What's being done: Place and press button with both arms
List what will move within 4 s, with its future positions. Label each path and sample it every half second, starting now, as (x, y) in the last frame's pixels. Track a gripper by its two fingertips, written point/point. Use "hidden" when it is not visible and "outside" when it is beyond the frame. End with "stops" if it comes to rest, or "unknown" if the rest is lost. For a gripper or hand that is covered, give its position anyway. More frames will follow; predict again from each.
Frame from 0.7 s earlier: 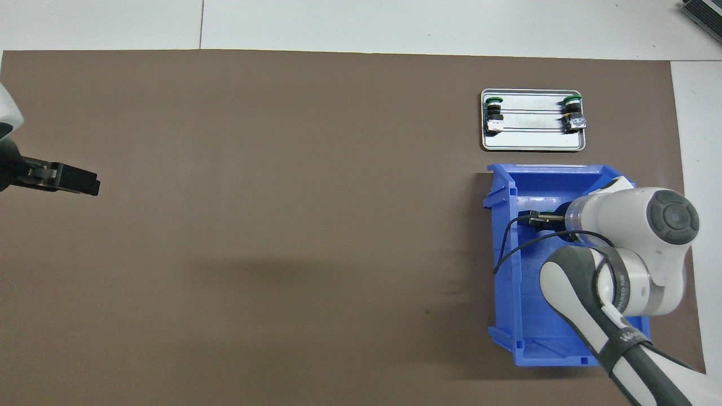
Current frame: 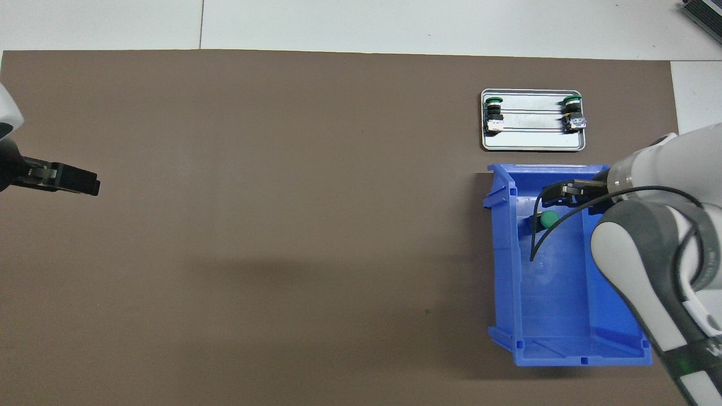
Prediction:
robot's right gripper: (591, 208)/(548, 201) (652, 191)/(597, 184) (718, 194)/(655, 186) (692, 185)/(631, 178) (687, 191)/(626, 184) (682, 195)/(622, 189) (690, 195)/(628, 189) stops

